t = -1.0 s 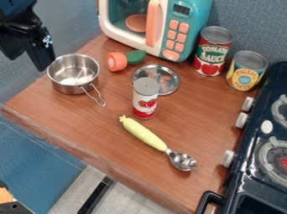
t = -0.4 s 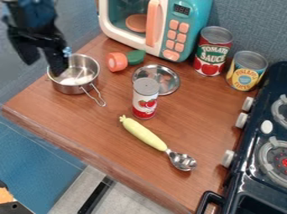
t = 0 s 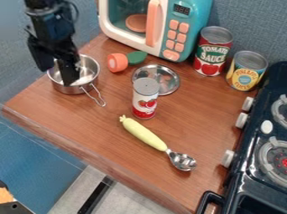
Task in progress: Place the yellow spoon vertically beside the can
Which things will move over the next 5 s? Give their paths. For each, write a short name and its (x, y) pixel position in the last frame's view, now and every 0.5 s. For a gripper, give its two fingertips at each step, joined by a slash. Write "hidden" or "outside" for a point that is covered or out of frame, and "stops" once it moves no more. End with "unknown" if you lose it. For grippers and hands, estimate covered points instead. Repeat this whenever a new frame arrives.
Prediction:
yellow-handled spoon: (158, 144) (158, 144) (158, 144) (158, 144) (158, 146) (157, 153) (152, 160) (156, 125) (176, 91) (181, 101) (181, 116)
black robot gripper: (44, 70)/(68, 85) (62, 88)/(91, 94) (79, 106)/(114, 103) (104, 123)/(138, 113) (120, 137)/(147, 128) (131, 139)/(149, 134) (129, 144)/(146, 141) (133, 107)/(152, 103) (163, 75)/(185, 75) (176, 88)/(193, 92) (181, 104)/(196, 110)

